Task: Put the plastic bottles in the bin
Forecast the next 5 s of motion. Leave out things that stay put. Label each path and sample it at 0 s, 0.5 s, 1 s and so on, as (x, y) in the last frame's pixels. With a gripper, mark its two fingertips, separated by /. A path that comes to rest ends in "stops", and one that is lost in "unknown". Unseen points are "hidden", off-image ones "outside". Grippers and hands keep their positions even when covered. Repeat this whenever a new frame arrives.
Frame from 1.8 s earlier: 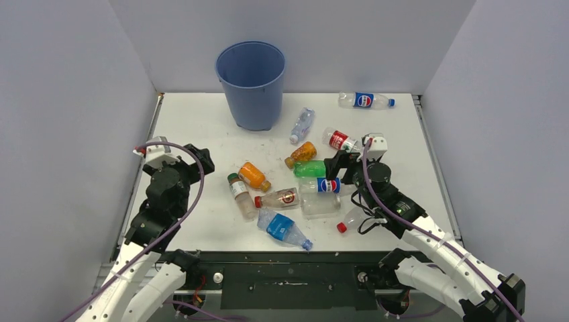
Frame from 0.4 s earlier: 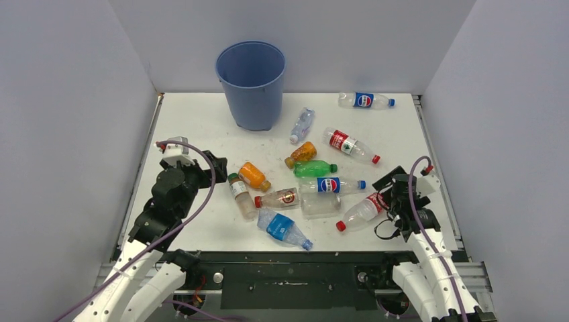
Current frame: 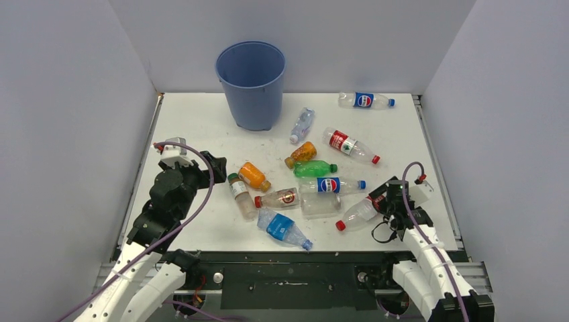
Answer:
large clear bottle with red label and red cap: (365, 210) (367, 212) (354, 176) (309, 167) (296, 157) (294, 144) (290, 130) (294, 170) (297, 194) (298, 196) (302, 190)
robot's left gripper: (198, 163)/(225, 158) (198, 163)/(225, 158) (202, 160)/(228, 157) (268, 172)/(281, 187) (283, 180)/(291, 199) (294, 190)/(296, 196) (275, 165)/(280, 172) (254, 165)/(259, 174) (260, 171)/(259, 177) (267, 167)/(265, 172) (271, 165)/(267, 175)
robot's right gripper: (376, 194)/(393, 215) (373, 199)/(383, 211) (368, 158)/(375, 163) (290, 159)/(295, 154) (301, 145)/(305, 140) (305, 141)/(308, 137) (319, 143)/(337, 133) (336, 149)/(359, 139) (301, 174)/(319, 156) (296, 205)/(307, 184) (297, 209)/(301, 200)

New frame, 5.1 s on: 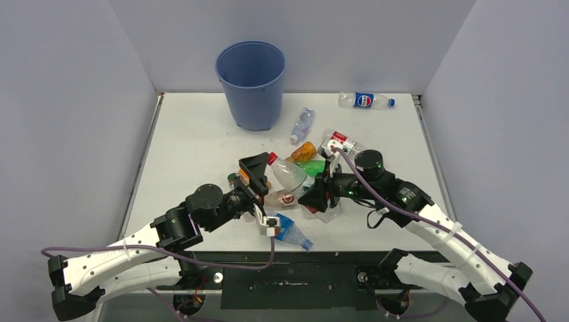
large clear bottle with red label and red cap: (305, 187) (323, 166) (321, 160) (319, 160) (317, 159) (316, 159) (315, 158) (315, 160) (305, 145) (261, 63) (251, 71)
robot's left gripper: (268, 155)/(267, 176) (250, 138)/(277, 165) (290, 127)/(304, 140) (304, 118)/(315, 127) (298, 124)/(312, 130) (301, 124)/(311, 130) (309, 127)/(314, 129) (312, 124)/(316, 127) (303, 110)/(307, 112) (222, 17)/(232, 17) (216, 25)/(245, 22)
robot's right gripper: (299, 200)/(305, 190) (317, 181)/(325, 172) (313, 176)/(320, 167) (310, 176)/(318, 167) (311, 174)/(319, 165) (308, 172)/(315, 164) (306, 174)/(313, 166) (306, 176)/(314, 167) (308, 184)/(327, 169) (336, 188)/(358, 179) (333, 190)/(356, 185)

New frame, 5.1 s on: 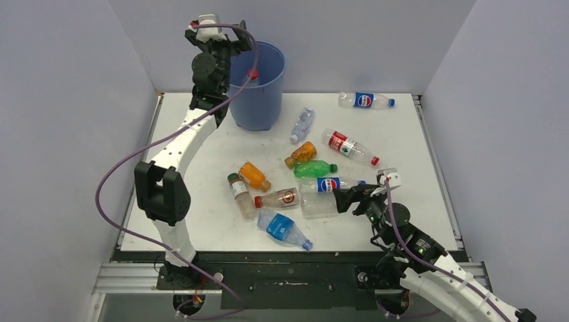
large clear bottle with red label and red cap: (350, 147) (350, 147) (350, 147) (350, 147) (350, 147) (350, 147) (349, 147) (349, 140) (340, 141) (304, 183) (283, 205)
robot's left gripper: (212, 24)/(243, 20) (188, 61)/(220, 59) (221, 150)/(247, 152) (213, 149)/(240, 148) (214, 151)/(240, 151) (215, 150)/(242, 151) (215, 150)/(242, 151) (216, 151)/(243, 152) (211, 149)/(239, 152) (262, 154)/(277, 185) (283, 178)/(292, 206)
robot's right gripper: (334, 189)/(358, 184) (342, 176)/(367, 179) (353, 161)/(375, 173) (377, 161)/(385, 182) (380, 157)/(385, 178) (377, 152)/(379, 169) (374, 156)/(375, 165) (373, 156)/(374, 163) (371, 130)/(376, 135) (320, 159)/(329, 156) (300, 178)/(307, 170)

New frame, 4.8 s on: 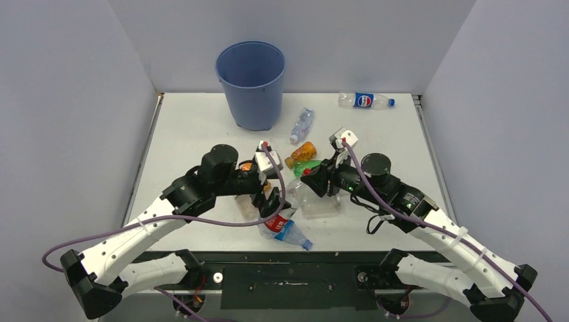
large clear bottle with red label and red cap: (284, 205) (281, 204) (278, 202) (272, 187) (233, 90) (224, 41) (236, 52) (251, 76) (258, 86) stops
robot's left gripper: (281, 176)/(291, 204) (288, 179)/(296, 207) (294, 191)/(298, 211) (291, 188)/(294, 198) (247, 76)/(258, 81) (220, 19)/(230, 19) (227, 34)/(239, 36) (224, 17)/(252, 20) (207, 92)/(236, 99) (216, 160)/(241, 156) (208, 161)/(233, 151)
robot's right gripper: (303, 176)/(311, 169) (299, 173)/(306, 165) (296, 172)/(303, 163) (294, 178)/(312, 157) (329, 178)/(352, 169) (327, 183)/(349, 177) (327, 183)/(350, 177) (330, 178)/(354, 172) (326, 169)/(352, 168) (341, 167)/(366, 173) (345, 178)/(367, 187)

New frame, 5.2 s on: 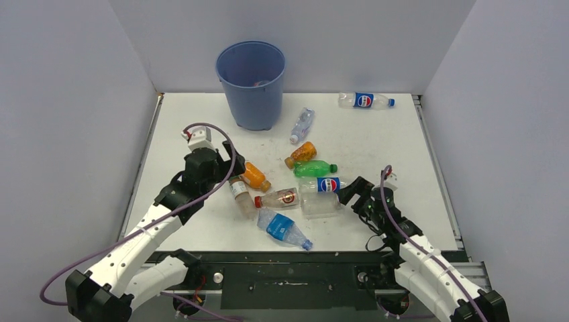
clear wide jar with silver lid: (321, 205) (321, 205) (317, 204) (313, 202) (312, 199) (314, 194) (314, 179) (306, 183) (300, 185) (297, 181) (273, 130)
robot's left gripper: (217, 166)/(243, 158) (228, 162)/(253, 162) (232, 162)/(256, 165) (234, 163)/(257, 166) (235, 163)/(258, 167) (235, 165)/(259, 169) (247, 165)/(266, 178) (281, 169)/(288, 186) (296, 178)/(302, 198) (299, 181)/(304, 195) (266, 114)/(284, 127)
robot's right gripper: (338, 191)/(357, 202) (329, 196)/(343, 209) (323, 194)/(336, 208) (317, 195)/(329, 211) (314, 188)/(324, 205) (320, 186)/(329, 197) (317, 165)/(333, 165) (305, 179)/(318, 164) (299, 181)/(310, 164) (298, 180)/(312, 159) (335, 163)/(356, 150)

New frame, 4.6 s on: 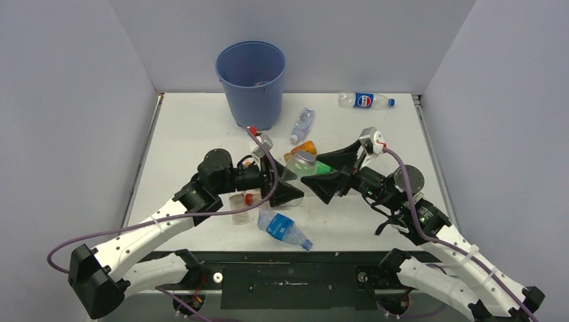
clear wide jar with silver lid: (296, 180) (264, 112) (232, 44) (237, 50) (245, 69) (250, 83) stops
Pepsi bottle with blue cap: (332, 184) (332, 184) (332, 184) (332, 184) (332, 184) (332, 184) (332, 184) (332, 184) (329, 191) (331, 194) (337, 204)
robot's left gripper: (297, 176)/(303, 191) (240, 79)/(262, 87) (227, 49)/(247, 49) (233, 55)/(251, 54) (226, 54)/(252, 51) (205, 88)/(235, 91) (227, 144)/(253, 151) (227, 144)/(254, 151) (231, 146)/(258, 155) (238, 150)/(265, 161) (255, 158)/(277, 175)
robot's right gripper: (303, 177)/(317, 156) (338, 165)/(361, 158) (338, 171)/(362, 169) (340, 171)/(365, 170) (342, 173)/(367, 172) (340, 170)/(364, 177) (353, 172)/(366, 190) (347, 175)/(357, 195) (343, 175)/(354, 193) (349, 178)/(355, 187) (348, 155)/(349, 156)

